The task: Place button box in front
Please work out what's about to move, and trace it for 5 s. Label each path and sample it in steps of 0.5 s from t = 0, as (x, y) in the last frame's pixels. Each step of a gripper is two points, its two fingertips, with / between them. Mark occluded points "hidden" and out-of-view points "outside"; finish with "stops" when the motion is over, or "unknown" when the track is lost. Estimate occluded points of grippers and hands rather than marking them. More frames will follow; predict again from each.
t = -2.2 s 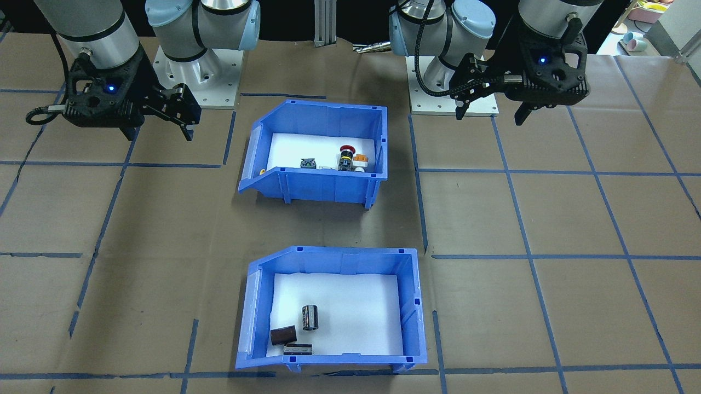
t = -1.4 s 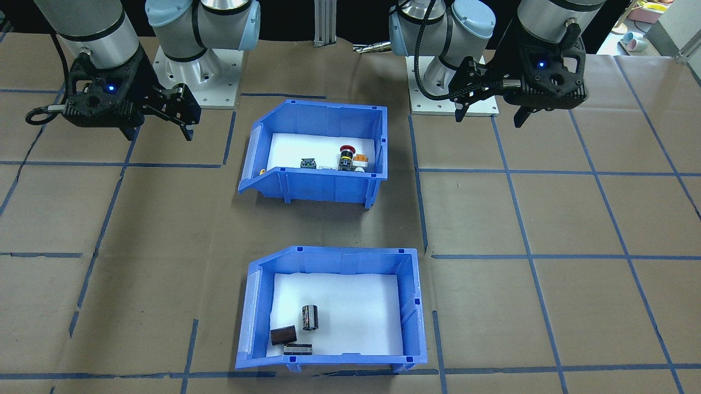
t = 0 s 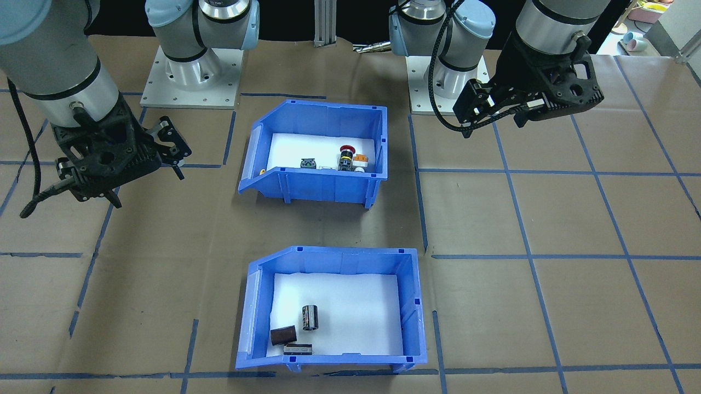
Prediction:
blue bin with push buttons: (318, 152) (318, 152) (318, 152) (318, 152) (318, 152) (318, 152) (318, 152) (319, 153) (324, 157) (330, 161) (332, 189)
blue bin with dark capacitors: (332, 309) (332, 309) (332, 309) (332, 309) (332, 309) (332, 309) (332, 309) (318, 311) (244, 325) (169, 338) (120, 329)
left gripper: (116, 207)/(118, 200) (163, 242)/(169, 235) (213, 273)/(221, 266) (288, 270)/(294, 263) (363, 267)/(367, 260) (365, 270)/(368, 262) (359, 272)/(362, 265) (339, 278)/(343, 270) (258, 297)/(263, 288) (177, 315)/(183, 306) (121, 305)/(127, 295)
right gripper: (520, 127)/(519, 121) (471, 117)/(473, 112) (425, 108)/(428, 103) (395, 101)/(398, 95) (366, 94)/(369, 87) (360, 101)/(362, 94) (355, 109)/(357, 103) (352, 117)/(354, 110) (351, 122)/(353, 116) (351, 127)/(353, 121) (350, 154)/(353, 148)

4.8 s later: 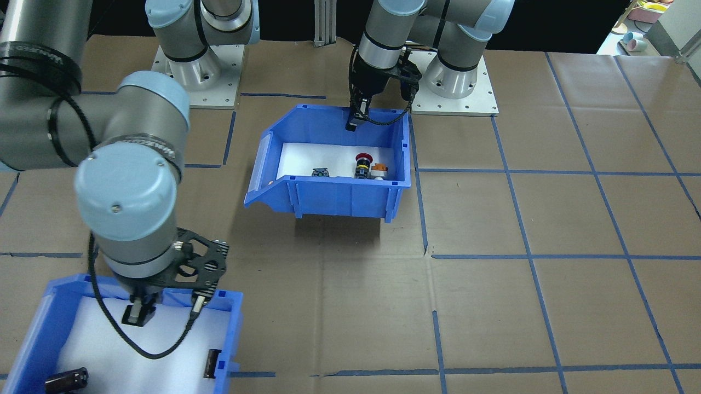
blue bin with push buttons: (333, 163) (330, 220) (327, 278) (325, 319) (325, 316) stops
blue bin with dark capacitors: (128, 346) (111, 309) (94, 272) (84, 242) (94, 230) (103, 218) (140, 197) (182, 175) (218, 170) (253, 167) (277, 174)
left gripper: (133, 325)/(139, 315) (106, 280)/(112, 271) (80, 236)/(85, 228) (65, 201)/(70, 193) (81, 189)/(84, 182) (96, 178)/(99, 171) (139, 158)/(141, 151) (187, 136)/(190, 129) (225, 134)/(227, 127) (262, 134)/(263, 127) (286, 141)/(287, 134)
right gripper: (350, 130)/(353, 124) (350, 184)/(353, 177) (350, 237)/(353, 230) (349, 274)/(352, 266) (346, 268)/(351, 260) (343, 262)/(350, 254) (383, 192)/(388, 186) (433, 109)/(436, 104) (463, 97)/(465, 91) (492, 91)/(493, 85) (493, 98)/(494, 92)

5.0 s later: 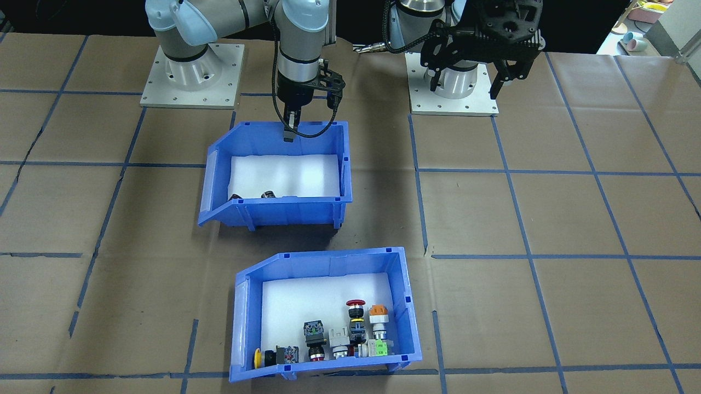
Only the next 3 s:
left gripper: (288, 141)/(289, 135) (297, 144)/(298, 138) (282, 145)/(284, 138) (265, 145)/(267, 139) (229, 144)/(231, 138) (185, 142)/(187, 136) (141, 140)/(143, 135)

